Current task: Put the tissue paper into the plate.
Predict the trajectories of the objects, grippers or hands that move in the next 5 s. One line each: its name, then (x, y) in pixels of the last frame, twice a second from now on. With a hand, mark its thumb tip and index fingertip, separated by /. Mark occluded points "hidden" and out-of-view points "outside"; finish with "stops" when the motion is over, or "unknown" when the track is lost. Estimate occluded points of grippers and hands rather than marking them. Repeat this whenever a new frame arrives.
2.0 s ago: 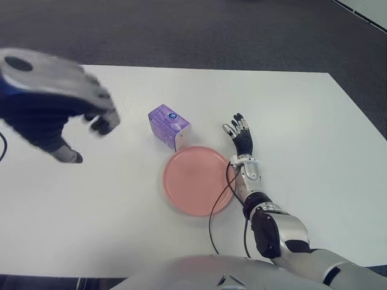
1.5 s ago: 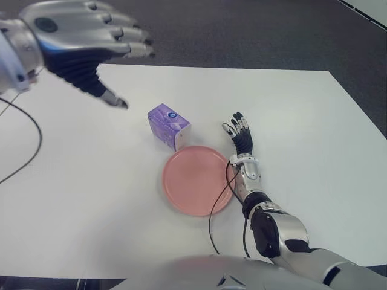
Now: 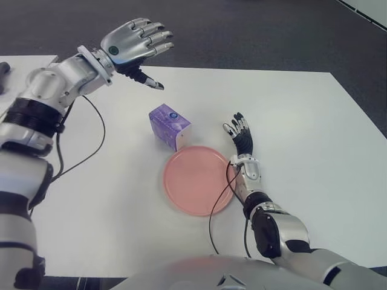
left robot hand: (163, 88)/(174, 45) (166, 96)/(174, 58) (165, 108)/(174, 76) (161, 124)/(172, 98) (152, 126)/(166, 100) (157, 127)/(172, 100) (162, 128)/(178, 99) (166, 129)/(182, 100) (165, 133)/(179, 105) (164, 138)/(178, 110) (164, 140)/(177, 113)

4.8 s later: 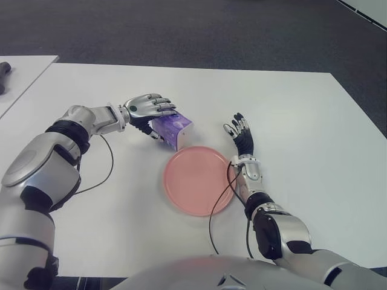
purple tissue pack: (172, 127) (172, 127) (173, 126) (174, 127) (178, 128) (179, 128) (177, 128) (175, 128) (174, 128) (174, 127) (173, 119)
left robot hand: (163, 140)/(177, 113) (165, 140)/(177, 113) (167, 140)/(178, 112) (170, 141)/(181, 112) (174, 142)/(185, 113) (176, 142)/(186, 114) (174, 141)/(184, 116) (173, 140)/(182, 117) (173, 140)/(180, 117) (174, 139)/(179, 116) (176, 130)/(175, 106)

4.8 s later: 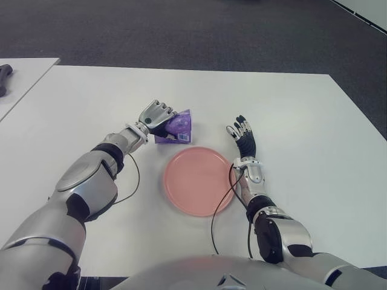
purple tissue pack: (174, 126) (173, 107) (175, 97) (185, 123) (195, 148) (193, 162) (187, 169) (186, 171) (189, 171) (193, 170) (194, 169)
left robot hand: (175, 138)/(177, 114) (177, 119)/(171, 93) (180, 110)/(169, 81) (187, 135)/(184, 105) (195, 160)/(199, 128) (192, 173)/(202, 143) (185, 178)/(199, 152) (183, 181)/(198, 155) (186, 180)/(200, 154) (190, 179)/(203, 153) (192, 179)/(202, 152)

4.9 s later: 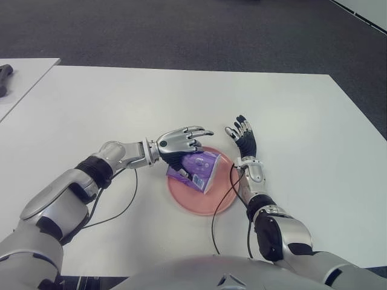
purple tissue pack: (194, 169) (195, 169) (196, 169) (198, 170) (202, 166) (204, 161) stops
left robot hand: (192, 179)/(203, 152) (192, 179)/(202, 151) (193, 178)/(210, 145) (196, 181)/(214, 145) (199, 178)/(216, 140) (203, 168)/(217, 126) (201, 136)/(208, 89) (179, 94)/(171, 47) (153, 83)/(128, 49) (144, 99)/(114, 79) (154, 120)/(129, 105)

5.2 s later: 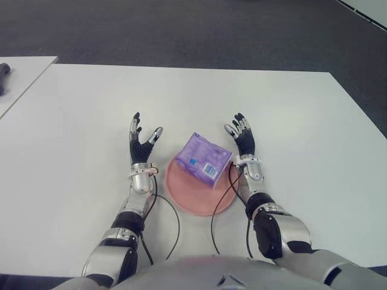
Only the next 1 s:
left robot hand: (161, 128)/(138, 113) (172, 132)/(154, 115) (174, 133)/(158, 117)

